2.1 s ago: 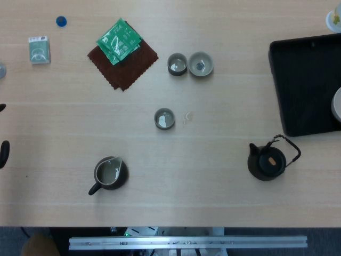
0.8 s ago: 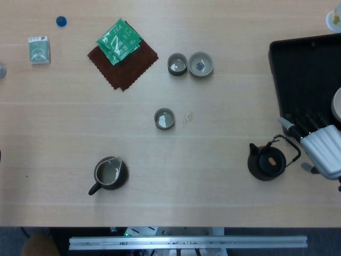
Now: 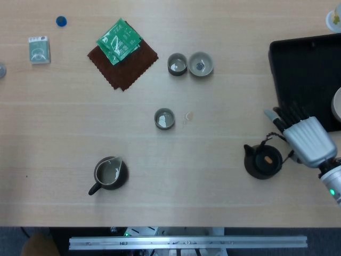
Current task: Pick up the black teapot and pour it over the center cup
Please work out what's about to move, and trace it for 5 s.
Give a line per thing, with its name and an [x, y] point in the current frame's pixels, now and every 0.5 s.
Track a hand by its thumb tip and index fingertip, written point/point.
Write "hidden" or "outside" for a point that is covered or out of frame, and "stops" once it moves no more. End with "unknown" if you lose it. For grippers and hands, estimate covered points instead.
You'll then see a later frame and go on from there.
black teapot: [264, 159] [254, 153] [251, 149] [251, 149] [251, 149] [251, 150] [253, 152] [254, 153] [252, 152] [249, 151] [249, 142]
right robot hand: [291, 156]/[265, 111] [273, 133]/[249, 87] [268, 130]/[244, 83] [251, 143]/[229, 108] [242, 153]/[223, 124] [246, 157]/[231, 132] [252, 159]/[240, 138] [259, 166]/[248, 143] [258, 167]/[258, 153] [252, 164]/[262, 152] [244, 155]/[266, 142]

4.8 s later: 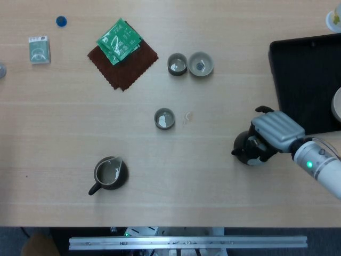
black teapot: [250, 147] [247, 134] [250, 121] [259, 106] [241, 99] [212, 94] [189, 93] [183, 93] stops
right robot hand: [248, 162]/[263, 149] [239, 144]/[271, 133] [250, 110]/[277, 117] [256, 93]/[279, 103] [232, 88]/[253, 96] [199, 87]/[220, 91] [173, 91]/[192, 92] [165, 96]/[182, 95] [162, 102]/[177, 99] [161, 107]/[174, 102] [161, 108]/[174, 102]

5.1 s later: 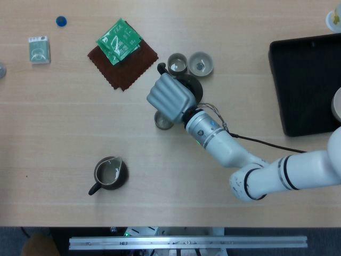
black teapot: [183, 94] [184, 92] [181, 98] [192, 101] [213, 110] [220, 110] [222, 109] stops
right robot hand: [161, 108]/[174, 102] [162, 107]/[175, 101] [161, 109]/[174, 104] [175, 106]/[193, 104] [200, 109]/[218, 108] [211, 110]/[230, 108] [214, 112]/[231, 108] [215, 115]/[219, 96] [226, 106]/[217, 67] [275, 102]/[275, 54] [322, 114]/[331, 64]

